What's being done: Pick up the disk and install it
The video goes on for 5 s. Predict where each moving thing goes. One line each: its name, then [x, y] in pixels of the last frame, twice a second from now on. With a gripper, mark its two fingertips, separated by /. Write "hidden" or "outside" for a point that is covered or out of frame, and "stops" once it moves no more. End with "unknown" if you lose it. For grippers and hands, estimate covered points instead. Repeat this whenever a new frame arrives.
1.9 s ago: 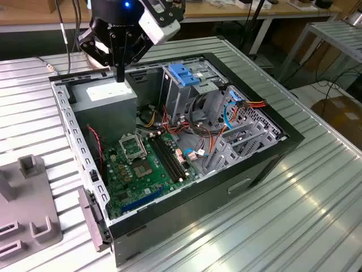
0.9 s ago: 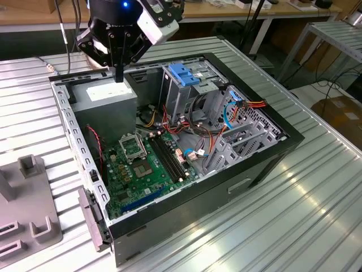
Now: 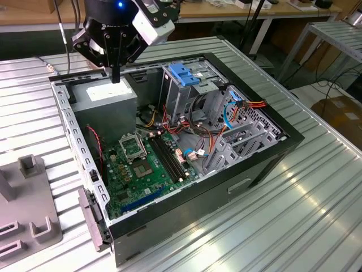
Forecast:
gripper: [118, 82]/[118, 82] [117, 82]/[117, 82] [115, 83]/[115, 83] [114, 83]/[114, 83] [112, 83]/[112, 83] [110, 84]/[110, 84] [108, 84]/[108, 84] [106, 85]/[106, 85] [104, 85]/[104, 85] [102, 86]/[101, 86] [100, 86]/[100, 86]

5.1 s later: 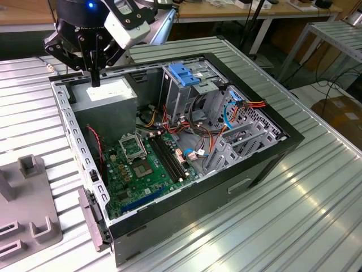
gripper: [99, 86]/[99, 86] [97, 87]/[97, 87] [95, 87]/[95, 87] [92, 88]/[92, 88] [90, 88]/[90, 88] [88, 89]/[87, 89] [85, 89]/[85, 89] [83, 90]/[83, 90] [80, 90]/[80, 90] [78, 91]/[78, 91] [75, 91]/[75, 91]

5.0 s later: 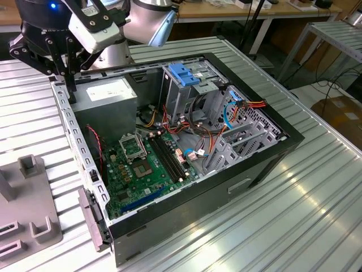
gripper: [75, 91]/[75, 91] [71, 92]/[71, 92] [65, 92]/[65, 92] [62, 91]/[61, 91] [60, 90]/[60, 90] [57, 90]/[57, 90] [54, 91]/[54, 91] [49, 92]/[49, 92] [43, 93]/[43, 93] [36, 94]/[36, 94] [34, 95]/[33, 95]

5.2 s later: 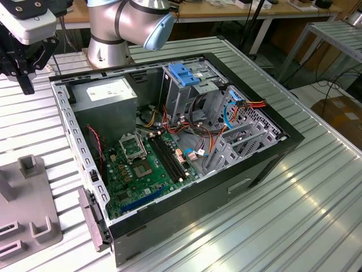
gripper: [34, 95]/[33, 95] [33, 95]/[32, 95] [29, 95]/[28, 96] [25, 96]/[25, 96] [21, 97]/[21, 97] [17, 98]/[17, 98] [13, 99]/[13, 99] [9, 99]/[9, 100] [5, 100]/[5, 100] [2, 101]/[1, 101] outside

